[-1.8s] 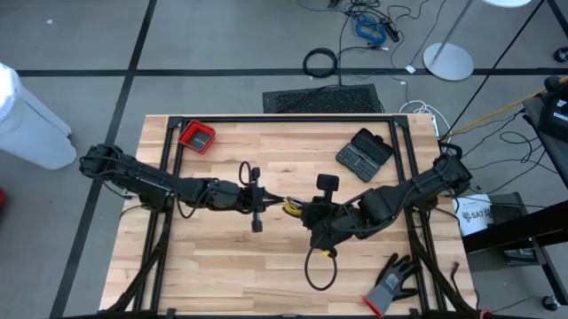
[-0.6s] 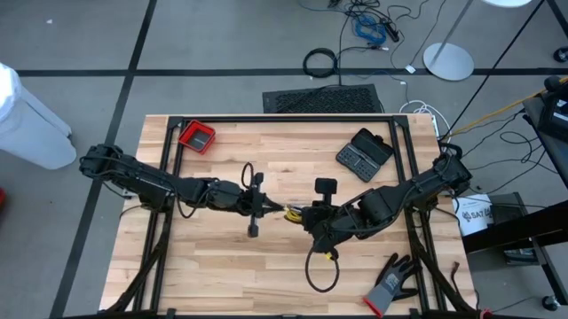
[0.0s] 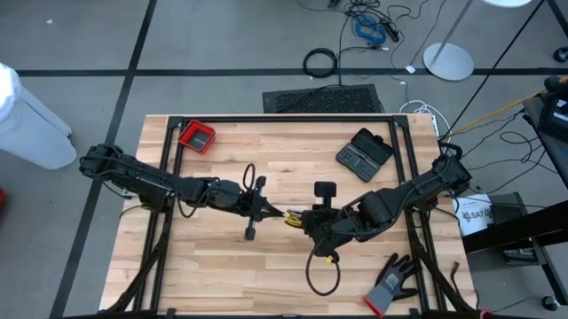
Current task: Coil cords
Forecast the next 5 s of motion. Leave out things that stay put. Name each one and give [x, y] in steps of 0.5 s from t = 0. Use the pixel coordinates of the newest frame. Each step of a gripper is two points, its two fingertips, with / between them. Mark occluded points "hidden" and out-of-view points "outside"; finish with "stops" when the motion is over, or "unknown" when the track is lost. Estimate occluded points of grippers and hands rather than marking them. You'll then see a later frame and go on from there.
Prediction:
black spool with yellow cord: [296, 218] [296, 218] [296, 218] [298, 220] [299, 222] [299, 222] [298, 215] [296, 209] stops
robot's left gripper: [283, 215]/[283, 215] [282, 215]/[282, 215] [282, 215]/[282, 215] [281, 215]/[281, 216] [280, 213]/[279, 220] [279, 220]/[278, 227] [279, 242]/[277, 250] [293, 257]/[290, 263] [315, 266]/[311, 272] [320, 257]/[316, 261] [322, 260]/[318, 263]
robot's right gripper: [305, 215]/[305, 215] [304, 216]/[304, 216] [304, 215]/[304, 215] [305, 215]/[305, 215] [307, 219]/[307, 219] [307, 218]/[307, 218] [306, 212]/[306, 212] [304, 206]/[304, 206] stops

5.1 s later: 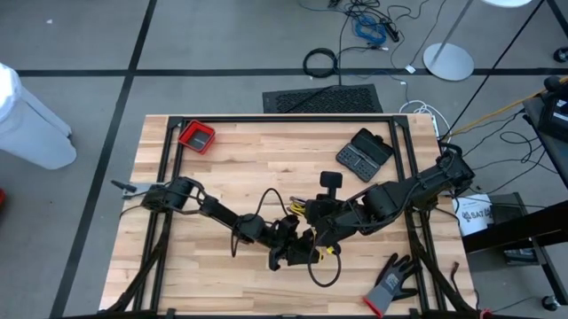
robot's left gripper: [322, 259]/[318, 263] [324, 256]/[319, 259] [324, 253]/[320, 256] [324, 253]/[320, 256] [322, 255]/[322, 256] [326, 246]/[325, 246] [326, 242]/[326, 242] [326, 240]/[326, 240] [329, 237]/[329, 237] [330, 238]/[330, 239] [331, 232]/[331, 232]

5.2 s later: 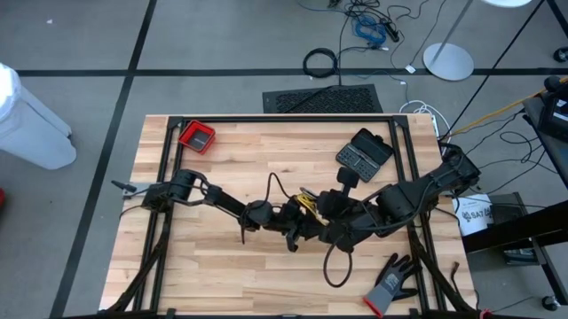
black spool with yellow cord: [307, 198] [309, 208] [313, 214] [316, 220] [320, 224] [321, 224] [326, 224] [327, 224] [328, 226] [328, 223] [324, 214]
robot's left gripper: [332, 229]/[332, 229] [333, 220]/[333, 220] [332, 222]/[332, 222] [330, 228]/[330, 229] [328, 234]/[328, 234] [327, 236]/[327, 236] [325, 226]/[325, 226] [324, 223]/[323, 224] [326, 221]/[323, 226] [326, 217]/[322, 222] [317, 196]/[312, 201]
robot's right gripper: [315, 200]/[315, 200] [316, 209]/[316, 209] [321, 216]/[321, 216] [325, 221]/[325, 221] [329, 223]/[329, 223] [331, 225]/[331, 225] [337, 224]/[337, 224] stops

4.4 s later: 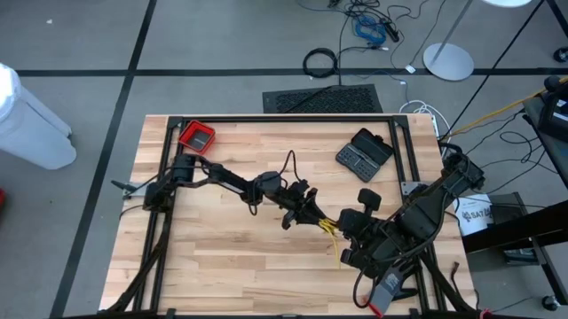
black spool with yellow cord: [328, 225] [325, 216] [322, 206] [313, 191] [301, 174] [299, 171] [297, 171] [297, 167] [301, 159] stops
robot's left gripper: [326, 219]/[322, 224] [318, 206]/[313, 210] [306, 186]/[301, 193] [288, 196]/[286, 206] [290, 192]/[293, 202] [293, 188]/[297, 198] [295, 180]/[300, 189] [295, 174]/[300, 183] [295, 164]/[300, 172] [298, 164]/[303, 173] [295, 171]/[301, 180]
robot's right gripper: [338, 223]/[338, 223] [339, 222]/[339, 222] [336, 216]/[336, 216] [323, 191]/[323, 191] [310, 175]/[310, 175] [310, 171]/[310, 171] [307, 172]/[307, 172] [307, 170]/[307, 170] [310, 165]/[310, 165] stops

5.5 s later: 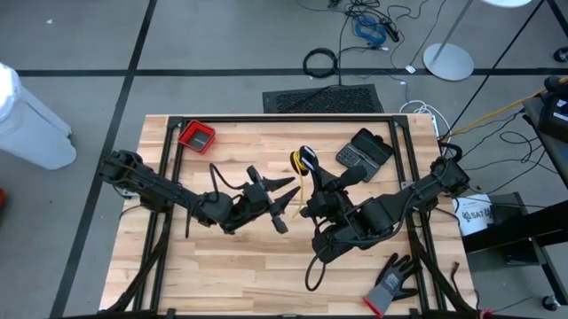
black spool with yellow cord: [303, 160] [303, 161] [303, 162] [303, 161] [303, 160] [302, 159] [302, 157] [304, 161] [305, 168] [305, 176] [292, 187]
robot's left gripper: [295, 178]/[300, 187] [292, 178]/[297, 188] [294, 173]/[300, 187] [295, 164]/[302, 177] [297, 162]/[303, 174] [296, 157]/[302, 169] [298, 161]/[300, 165] [299, 163]/[299, 163] [299, 164]/[300, 165] [299, 174]/[299, 174] [285, 182]/[285, 182]
robot's right gripper: [313, 164]/[313, 164] [313, 165]/[313, 165] [313, 165]/[313, 165] [313, 165]/[313, 165] [313, 165]/[313, 165] [309, 164]/[309, 164] [308, 165]/[308, 165] [306, 171]/[308, 168] [305, 185]/[314, 175] [323, 207]/[333, 194] [334, 218]/[342, 202]

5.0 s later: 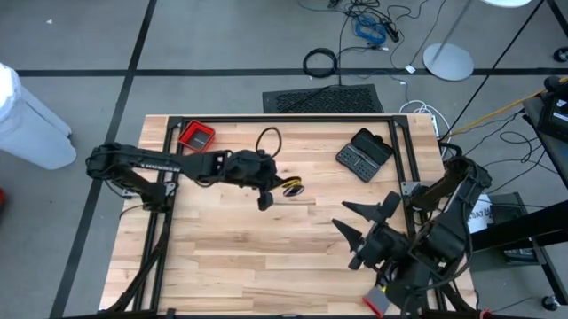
black spool with yellow cord: [292, 187] [280, 206] [280, 225] [283, 217] [285, 209] [288, 201] [281, 183] [276, 173] [276, 178] [279, 182] [283, 182]
robot's left gripper: [285, 182]/[285, 182] [275, 200]/[275, 200] [275, 221]/[275, 221] [280, 213]/[280, 214] [283, 190]/[283, 190] [282, 196]/[282, 196] [276, 173]/[276, 173] [271, 168]/[271, 168] [270, 173]/[270, 173] [273, 177]/[272, 182] [273, 175]/[272, 185]
robot's right gripper: [334, 218]/[342, 202] [336, 216]/[344, 200] [335, 221]/[342, 205] [335, 221]/[341, 205] [335, 219]/[341, 203] [322, 218]/[326, 203] [304, 206]/[305, 193] [308, 194]/[310, 182] [329, 206]/[331, 193] [324, 211]/[325, 202] [324, 212]/[325, 203]

